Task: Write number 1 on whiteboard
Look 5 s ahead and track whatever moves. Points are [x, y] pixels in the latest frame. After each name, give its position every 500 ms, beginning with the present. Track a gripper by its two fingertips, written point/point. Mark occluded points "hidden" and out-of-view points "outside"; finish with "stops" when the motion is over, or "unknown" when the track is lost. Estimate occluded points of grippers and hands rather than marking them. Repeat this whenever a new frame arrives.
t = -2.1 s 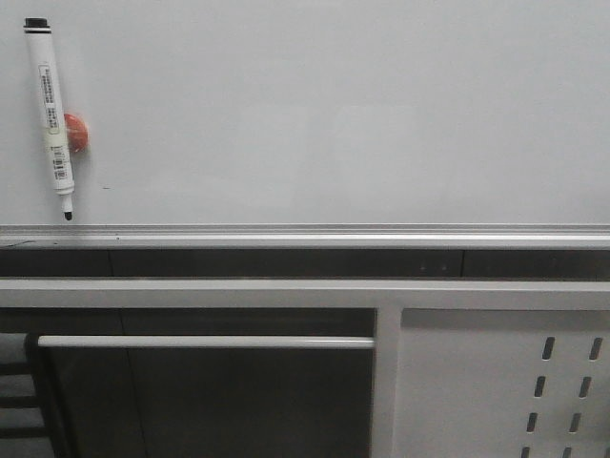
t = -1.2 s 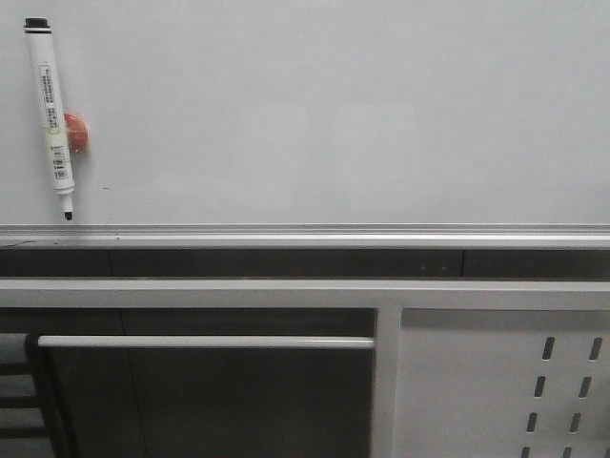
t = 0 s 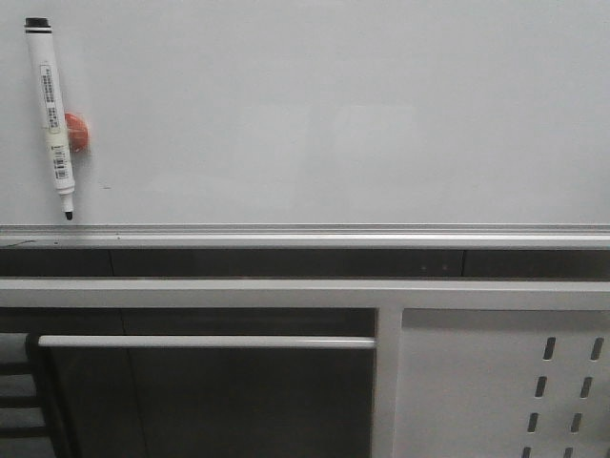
white marker with red magnet: [53, 119] [53, 119] [53, 119] [53, 119] [53, 119] [52, 117] [58, 126] [81, 143] [122, 186] [157, 244] [156, 222]
left gripper: outside outside [79, 239]/[52, 233] [88, 212]/[49, 207] [100, 178]/[44, 174] [94, 160]/[54, 168] [95, 164]/[70, 174] [122, 190]/[97, 186] [157, 241]/[137, 228] [174, 304]/[161, 282] [167, 287]/[157, 262]

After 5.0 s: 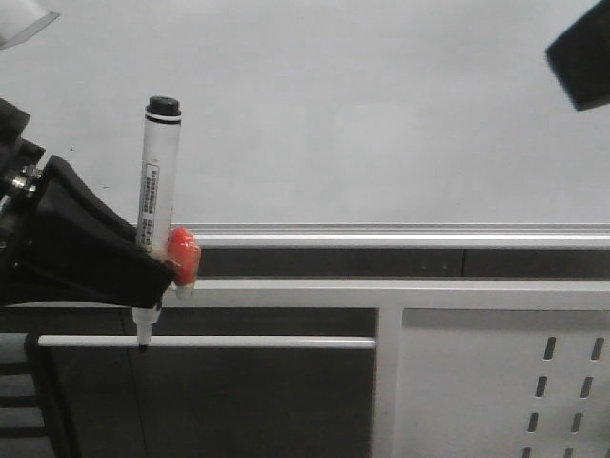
white marker with red magnet: [156, 221] [182, 241] [195, 249] [201, 245] [208, 234] [209, 238] [204, 260] [211, 269] [256, 228] [315, 162] [373, 75]
left gripper: [167, 286]/[157, 261] [191, 315]/[180, 284] [201, 329]/[193, 293] [207, 328]/[198, 290] [212, 311]/[204, 275] [211, 315]/[203, 277] [214, 331]/[212, 268] [215, 331]/[217, 253] [158, 296]/[174, 213] [60, 253]/[100, 160] outside
right gripper: [556, 69]/[574, 97] [346, 94]/[386, 131] [208, 111]/[269, 139] [166, 123]/[229, 141] [175, 112]/[229, 122] [183, 115]/[234, 124] [184, 126]/[236, 134] [193, 135]/[242, 141] [236, 106]/[282, 105] [296, 49]/[341, 43] [355, 3]/[386, 0]

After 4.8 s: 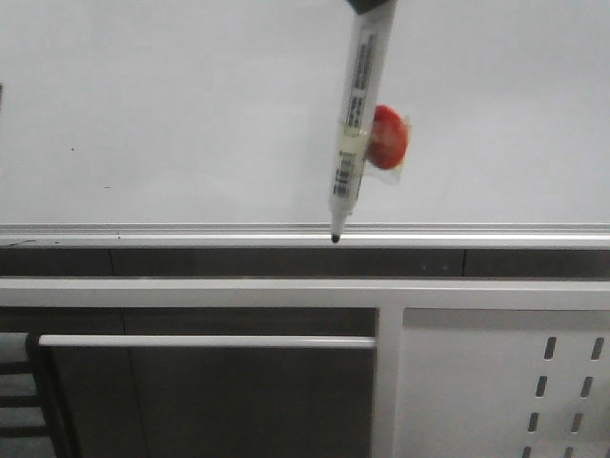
white marker with red magnet: [359, 113] [396, 12] [369, 2] [346, 3] [323, 5] [322, 36] [292, 49] [207, 70] [131, 88] [78, 92] [25, 95]

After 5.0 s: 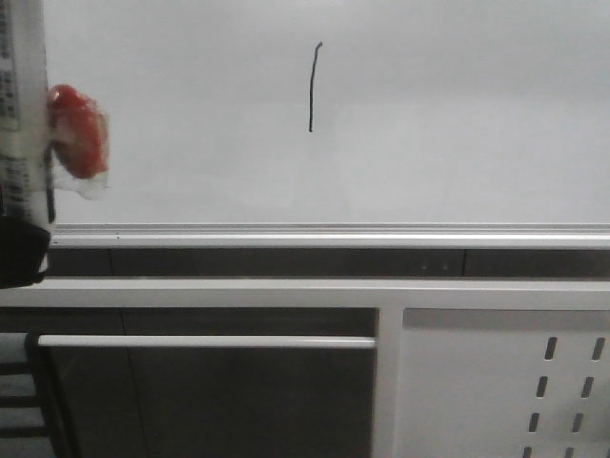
white marker with red magnet: [24, 95] [144, 110] [172, 103] [173, 105] [173, 107] [173, 107] [171, 106] [184, 109] [202, 112] [204, 105] [204, 105]
left gripper: [46, 254]/[14, 239] [131, 271]/[118, 223] [193, 270]/[187, 215] [206, 257]/[203, 220] [206, 254]/[204, 221] [206, 254]/[204, 221] [204, 253]/[203, 221] [201, 234]/[198, 203] [196, 210]/[192, 181] [207, 185]/[197, 155] [210, 174]/[200, 152]

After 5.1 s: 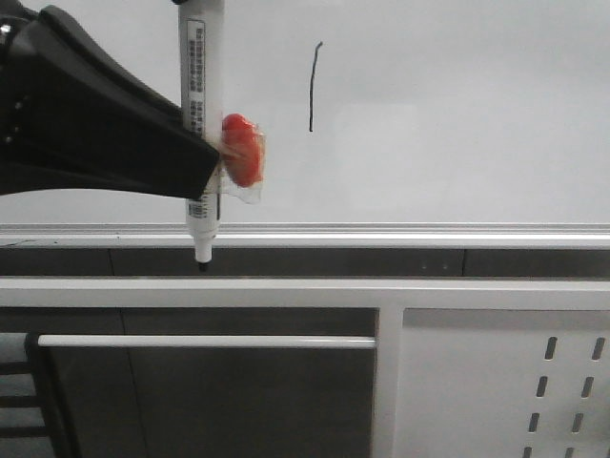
white marker with red magnet: [205, 105] [190, 97] [136, 66] [72, 29] [75, 47] [95, 79] [113, 101] [119, 81] [120, 63] [113, 65] [114, 71]
left gripper: [211, 173]/[200, 153] [196, 156]/[186, 135] [146, 106]/[132, 89] [86, 47]/[69, 36] [99, 56]/[76, 58] [131, 84]/[101, 101] [160, 101]/[123, 130] [176, 67]/[130, 103] [186, 40]/[133, 78] [176, 47]/[124, 82] [173, 53]/[125, 89]

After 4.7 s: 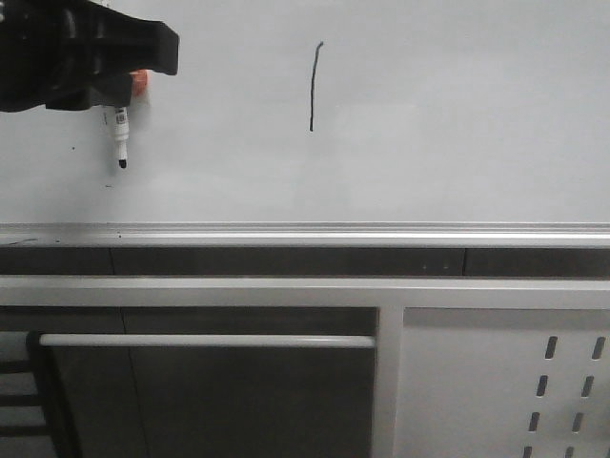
white marker with red magnet: [114, 71] [113, 71] [112, 56] [111, 42] [116, 39] [121, 36] [117, 21] [109, 24] [101, 26] stops
left gripper: [173, 52]/[125, 89] [173, 53]/[125, 89] [158, 28]/[123, 71] [143, 3]/[121, 53] [140, 20]/[120, 46] [138, 37]/[120, 39] [129, 32]/[113, 27] [124, 34]/[104, 31] [118, 37]/[95, 35] [123, 27]/[79, 31] outside

